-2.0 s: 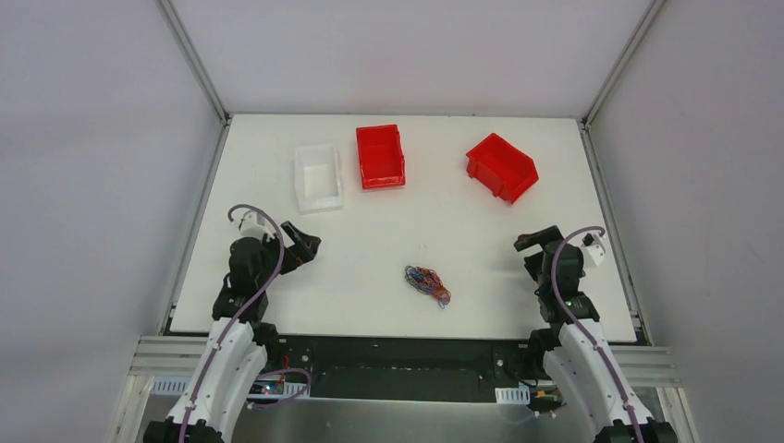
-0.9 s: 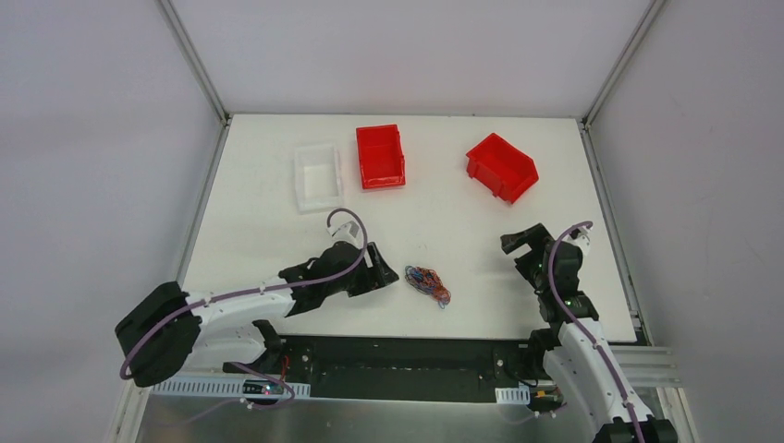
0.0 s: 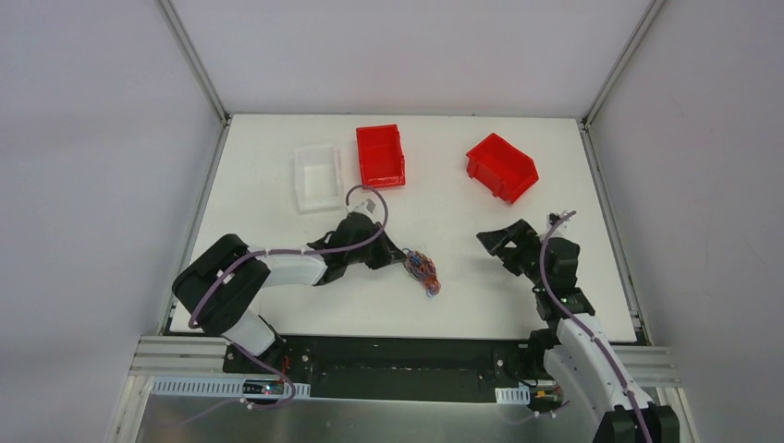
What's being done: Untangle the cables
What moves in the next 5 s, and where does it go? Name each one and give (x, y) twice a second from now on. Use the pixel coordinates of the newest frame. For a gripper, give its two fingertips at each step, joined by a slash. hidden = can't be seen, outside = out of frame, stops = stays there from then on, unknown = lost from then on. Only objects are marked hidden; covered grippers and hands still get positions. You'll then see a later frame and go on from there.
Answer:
tangled multicolour cable bundle: (421, 270) (419, 245) (415, 253) (413, 253) (409, 252) (395, 240) (398, 245) (403, 241) (395, 227) (381, 231) (383, 234)
long orange cable: (425, 273) (424, 249) (420, 256) (418, 257) (413, 255) (399, 244) (403, 248) (413, 242) (449, 227) (468, 236) (463, 241)
robot's left gripper: (405, 255)/(405, 255) (408, 226)/(409, 226) (406, 233)/(407, 233) (402, 236)/(402, 236) (399, 234)/(399, 235) (381, 224)/(381, 224) (388, 226)/(388, 226) (381, 229)/(381, 229) (355, 220)/(355, 220) (333, 217)/(334, 217) (341, 218)/(363, 219)
robot's right gripper: (478, 234)/(494, 248) (434, 237)/(442, 240) (429, 235)/(440, 239) (425, 242)/(433, 245) (419, 244)/(419, 244) (464, 220)/(473, 226) (407, 242)/(423, 243) (431, 235)/(431, 235) (515, 227)/(515, 227) (544, 235)/(544, 235) (497, 222)/(514, 237)

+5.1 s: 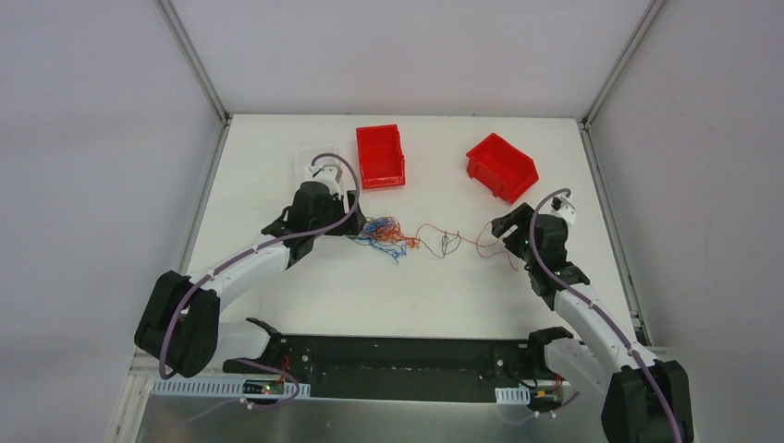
tangled multicolour cable bundle: (385, 235) (385, 235) (382, 236) (377, 232) (370, 228) stops
long orange cable: (461, 241) (461, 241) (457, 241) (456, 234) (466, 218) (464, 221) (443, 232) (438, 231) (437, 230) (448, 221) (447, 201)
robot's left gripper: (341, 217)/(365, 219) (374, 220)/(402, 231) (368, 225)/(394, 232) (374, 228)/(378, 229) (355, 224)/(360, 224) (356, 228)/(363, 228) (360, 227)/(370, 228) (361, 227)/(371, 228) (361, 227)/(372, 228) (355, 226)/(375, 228) (354, 218)/(381, 226)
robot's right gripper: (494, 221)/(512, 235) (490, 233)/(517, 255) (490, 243)/(512, 270) (496, 240)/(496, 240) (585, 194)/(585, 194) (566, 177)/(581, 214) (473, 210)/(501, 232) (471, 219)/(498, 240) (481, 220)/(487, 224) (495, 201)/(495, 201) (491, 168)/(491, 168)

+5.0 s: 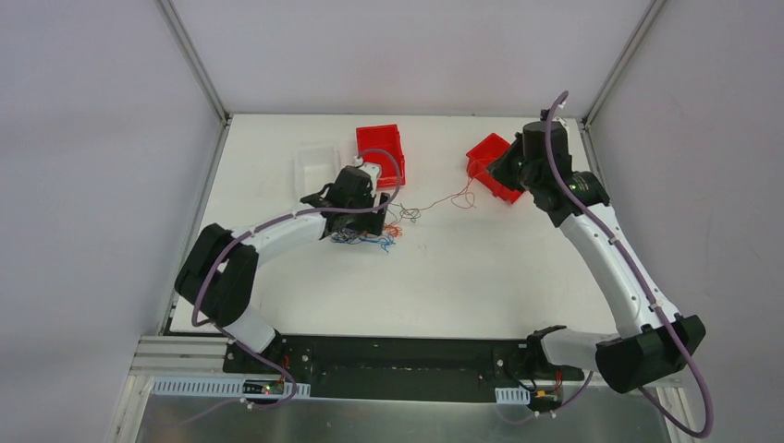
tangled multicolour cable bundle: (369, 229) (365, 226) (353, 225) (336, 225) stops
long orange cable: (447, 199) (488, 198) (494, 206) (479, 222) (472, 228) (469, 230) (469, 230) (484, 232) (496, 234) (506, 235) (503, 228)
robot's left gripper: (355, 218)/(382, 226) (359, 227)/(361, 227) (315, 220)/(317, 220) (322, 219)/(324, 219) (328, 219)/(330, 219) (328, 220)/(331, 220) (328, 220)/(331, 220) (325, 220)/(327, 220) (323, 222)/(325, 222) (329, 223)/(332, 223) (329, 223)/(333, 223)
robot's right gripper: (490, 167)/(490, 167) (544, 161)/(544, 161) (625, 193)/(625, 193) (556, 190)/(578, 221) (438, 208)/(470, 219) (391, 201)/(413, 219) (384, 200)/(392, 208) (434, 196)/(434, 196) (493, 188)/(493, 188) (522, 214)/(542, 243) (529, 250)/(550, 281)

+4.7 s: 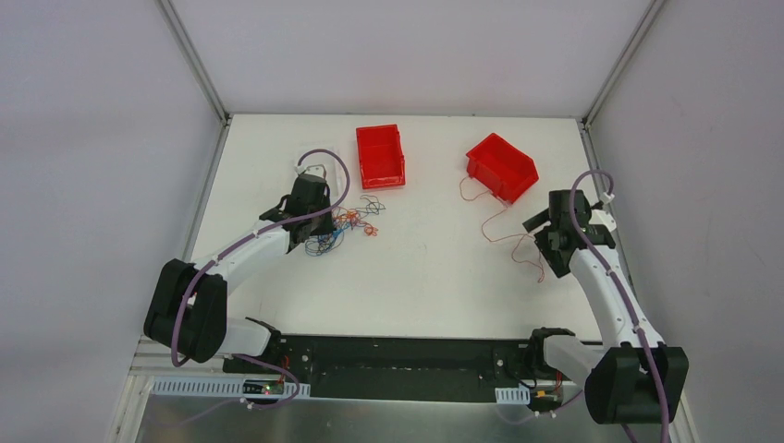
long orange cable: (505, 229) (502, 227) (500, 224) (501, 222) (503, 220) (505, 218) (506, 217) (492, 200) (480, 168) (496, 162) (510, 172)
robot's right gripper: (532, 232)/(553, 263) (520, 257)/(540, 288) (509, 228)/(526, 256) (493, 207)/(515, 231) (487, 209)/(515, 226) (500, 208)/(525, 223) (493, 210)/(518, 225) (486, 210)/(486, 210) (488, 134)/(488, 134) (512, 135)/(512, 135) (522, 183)/(522, 183)

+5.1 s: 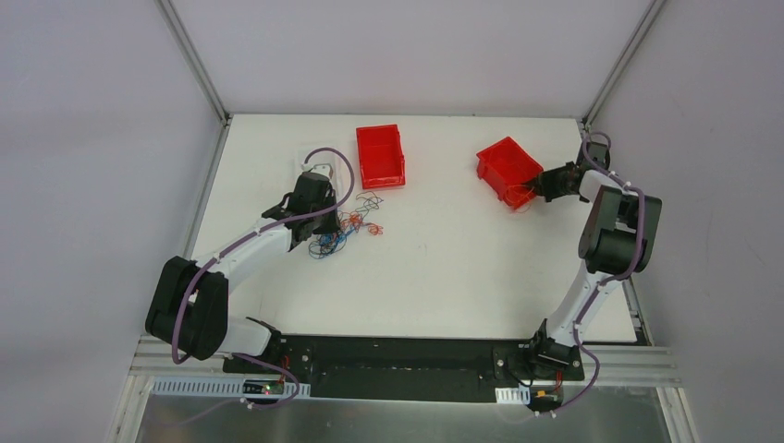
long orange cable: (512, 175) (518, 175) (513, 177) (505, 188) (501, 188) (501, 186) (503, 183) (507, 184) stops
red plastic bin: (510, 173) (516, 175) (513, 176) (504, 186) (500, 187) (500, 186) (502, 183) (506, 185) stops
robot's right gripper: (524, 185)/(524, 185) (520, 160)/(520, 160) (512, 178)/(512, 178) (506, 194)/(506, 194) (503, 183)/(503, 183) (508, 174)/(508, 174) (512, 176)/(512, 176) (519, 199)/(519, 199) (524, 191)/(524, 191) (525, 177)/(525, 177) (516, 197)/(515, 200)

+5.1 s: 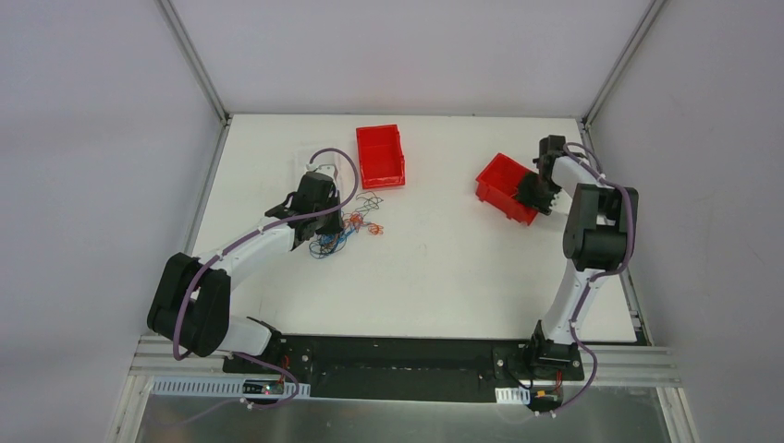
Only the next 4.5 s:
tangled multicolour cable bundle: (342, 228) (342, 228) (342, 228) (342, 228) (342, 228) (342, 228) (344, 229) (356, 233) (380, 241) (402, 247)
long orange cable: (511, 188) (495, 193) stops
red plastic bin: (511, 188) (495, 190) stops
robot's left gripper: (338, 224)/(343, 224) (338, 224)/(343, 224) (340, 224)/(344, 224) (365, 229)/(369, 231) (389, 237)/(391, 238) (370, 219)/(393, 230) (340, 226)/(368, 231) (357, 235)/(358, 235) (396, 243)/(397, 244) (387, 231)/(401, 240)
robot's right gripper: (519, 191)/(514, 201) (534, 168)/(525, 188) (518, 162)/(525, 184) (478, 215)/(496, 226) (468, 224)/(485, 231) (465, 224)/(482, 231) (461, 224)/(478, 231) (460, 223)/(477, 230) (458, 224)/(475, 231) (450, 227)/(468, 233)

